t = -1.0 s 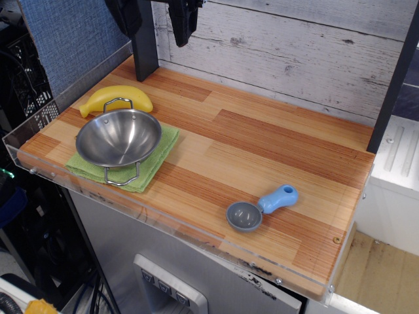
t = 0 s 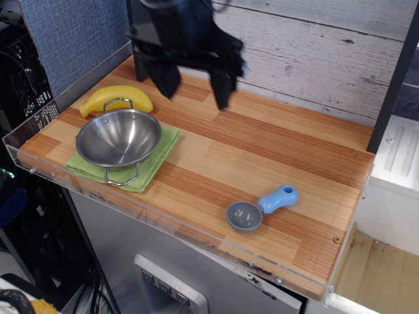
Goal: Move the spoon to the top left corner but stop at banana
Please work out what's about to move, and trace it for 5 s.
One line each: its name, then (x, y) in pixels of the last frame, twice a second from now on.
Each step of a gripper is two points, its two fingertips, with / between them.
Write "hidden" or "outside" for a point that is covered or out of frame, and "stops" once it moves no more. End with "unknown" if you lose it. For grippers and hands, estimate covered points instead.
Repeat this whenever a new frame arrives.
gray spoon with blue handle: (262, 208) (262, 208) (262, 208) (264, 205) (272, 205) (267, 159) (262, 112) (208, 68) (187, 80) (185, 86) (188, 96)
black robot gripper: (168, 98)/(222, 109) (218, 159)/(269, 177) (240, 196)/(289, 218) (242, 208)/(289, 233) (251, 217)/(287, 239) (246, 171)/(276, 188) (242, 124)/(264, 137) (190, 82)/(211, 93) (169, 94)/(190, 103) (166, 100)/(187, 108) (170, 109)/(191, 116)

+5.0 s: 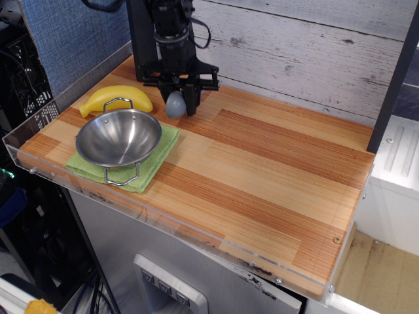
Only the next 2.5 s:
black robot gripper: (170, 109)/(191, 116) (170, 111)/(196, 117) (166, 115)/(201, 118) (167, 83)/(206, 85) (168, 38)/(211, 41) (171, 26)/(216, 31)

